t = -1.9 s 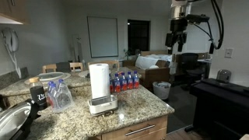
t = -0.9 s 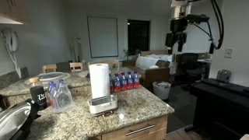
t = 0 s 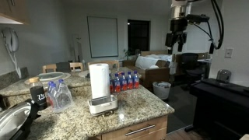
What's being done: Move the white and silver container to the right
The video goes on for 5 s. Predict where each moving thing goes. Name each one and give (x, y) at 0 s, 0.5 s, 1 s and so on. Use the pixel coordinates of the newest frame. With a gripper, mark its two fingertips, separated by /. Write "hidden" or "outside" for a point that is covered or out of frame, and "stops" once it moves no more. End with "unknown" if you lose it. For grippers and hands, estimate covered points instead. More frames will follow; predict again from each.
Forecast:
gripper: (180, 52)/(171, 54) (179, 52)/(170, 54) (161, 48)/(153, 50) (142, 58)/(132, 57) (136, 69)/(125, 67) (135, 69)/(124, 68) (135, 69)/(124, 68) (136, 70)/(125, 69) (137, 75)/(127, 75) (128, 84)/(119, 85) (126, 84)/(116, 85)

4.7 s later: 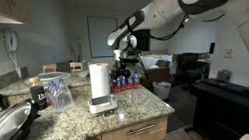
white and silver container: (103, 105) (103, 105) (103, 105) (103, 105) (100, 105) (97, 106) (94, 105) stops
clear lid with white rim: (103, 109) (103, 109) (103, 109) (103, 109) (101, 109) (97, 110) (96, 110) stops
gripper: (126, 84)/(117, 86) (123, 83)/(112, 85) (121, 96)/(110, 97) (120, 102)/(112, 103) (113, 101)/(112, 102) (111, 102)/(110, 102) (107, 99)/(106, 99) (108, 95)/(108, 95) (110, 96)/(106, 97) (108, 99)/(98, 98) (112, 106)/(99, 104)

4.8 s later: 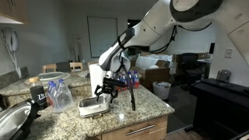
white and silver container: (94, 106) (93, 105) (92, 103) (91, 102) (88, 102) (86, 97) (95, 96) (112, 91) (122, 91) (132, 90) (139, 90)
gripper: (110, 103)/(98, 101) (110, 107)/(100, 104) (107, 106)/(103, 105) (105, 106)/(105, 106) (103, 104)/(102, 104) (99, 101)/(99, 101) (109, 101)/(108, 101) (128, 92)/(127, 92) (141, 91)/(140, 91) (150, 90)/(149, 90) (152, 89)/(152, 89)

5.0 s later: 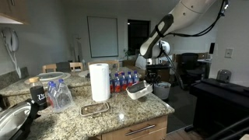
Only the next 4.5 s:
white and silver container: (139, 90) (137, 92) (136, 95) (136, 94) (136, 97) stops
gripper: (152, 89)/(152, 89) (149, 91)/(149, 91) (148, 93)/(147, 93) (148, 93)/(148, 93) (147, 97)/(147, 97) (148, 97)/(144, 97) (150, 93)/(141, 92) (153, 86)/(143, 86) (156, 81)/(148, 84) (160, 79)/(152, 84)

